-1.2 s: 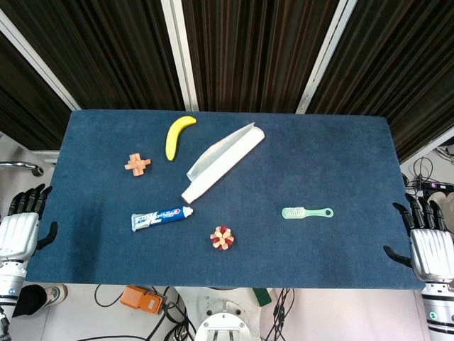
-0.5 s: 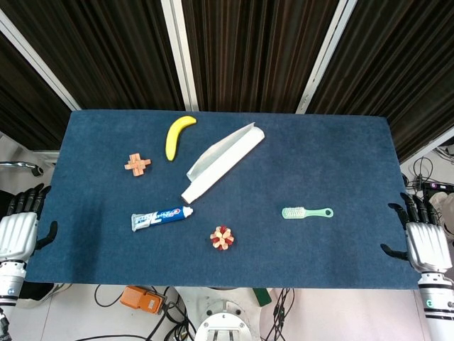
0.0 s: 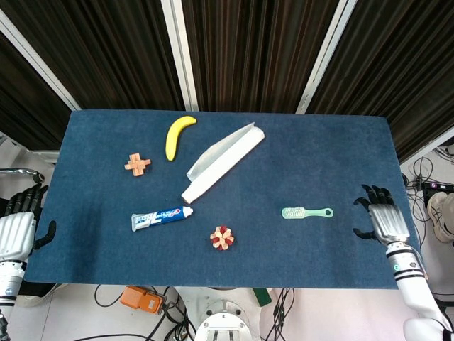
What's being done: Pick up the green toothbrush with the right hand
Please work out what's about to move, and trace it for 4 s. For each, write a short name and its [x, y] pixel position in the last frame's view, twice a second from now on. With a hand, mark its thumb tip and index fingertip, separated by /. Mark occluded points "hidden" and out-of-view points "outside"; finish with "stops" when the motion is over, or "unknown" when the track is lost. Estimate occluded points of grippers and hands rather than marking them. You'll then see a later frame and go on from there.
green toothbrush: [307, 212] [307, 212] [307, 212] [307, 212] [306, 213] [306, 213] [307, 212] [307, 206] [304, 199]
right robot hand: [354, 229]/[354, 203] [328, 222]/[327, 202] [317, 217]/[317, 206] [314, 216]/[314, 208] [313, 215]/[312, 209] [312, 216]/[312, 209] [315, 215]/[314, 208] [314, 209]/[314, 202] [309, 202]/[309, 195]

